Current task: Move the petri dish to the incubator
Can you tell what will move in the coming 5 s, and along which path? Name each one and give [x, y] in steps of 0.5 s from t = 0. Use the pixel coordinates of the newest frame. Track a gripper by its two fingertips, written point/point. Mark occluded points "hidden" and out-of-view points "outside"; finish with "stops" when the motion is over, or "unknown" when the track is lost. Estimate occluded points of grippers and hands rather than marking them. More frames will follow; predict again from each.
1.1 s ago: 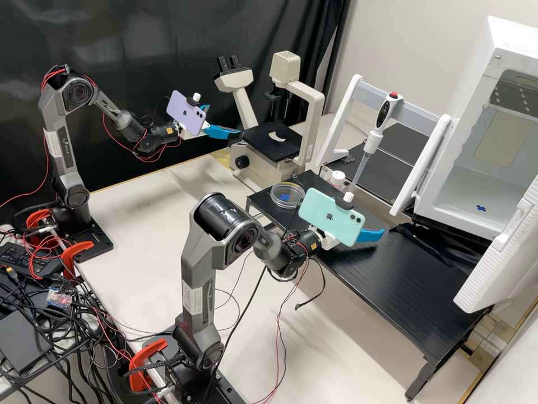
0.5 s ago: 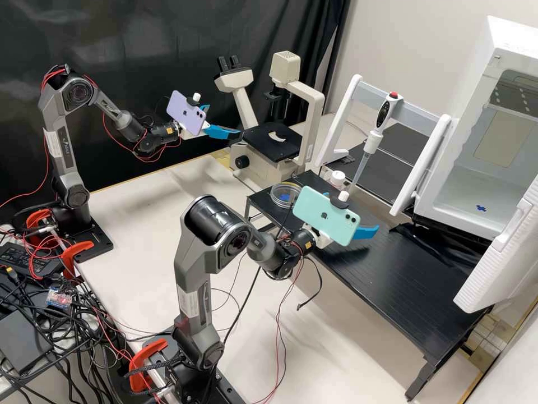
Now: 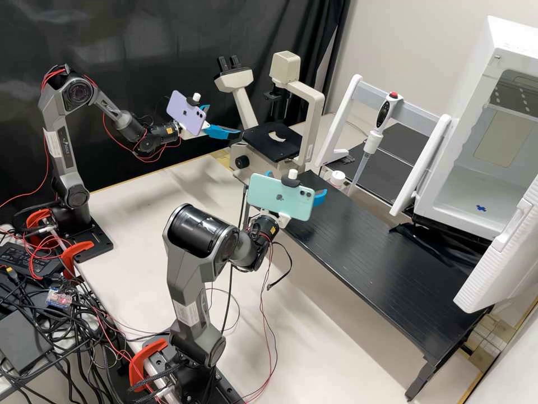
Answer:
robot's right gripper: [323, 195]/[274, 176] [316, 204]/[269, 187] [303, 202]/[273, 191] [304, 202]/[273, 191] [304, 203]/[274, 192] [305, 204]/[275, 193] [344, 218]/[314, 203] [424, 235]/[393, 212] [483, 231]/[451, 204] [504, 225]/[473, 200] [516, 225]/[485, 201]

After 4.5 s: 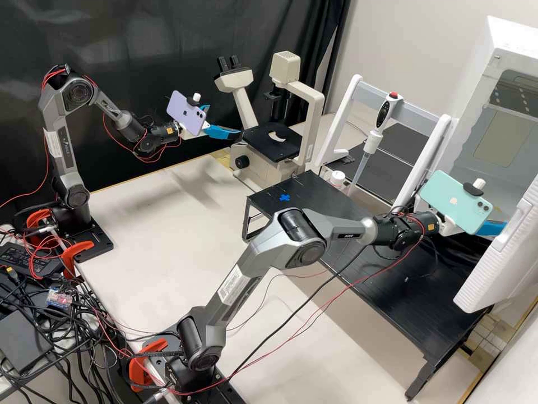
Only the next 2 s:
robot's right gripper: [504, 225]/[473, 200] [516, 225]/[485, 201] [512, 218]/[482, 195] [518, 224]/[470, 190] [515, 230]/[467, 194]

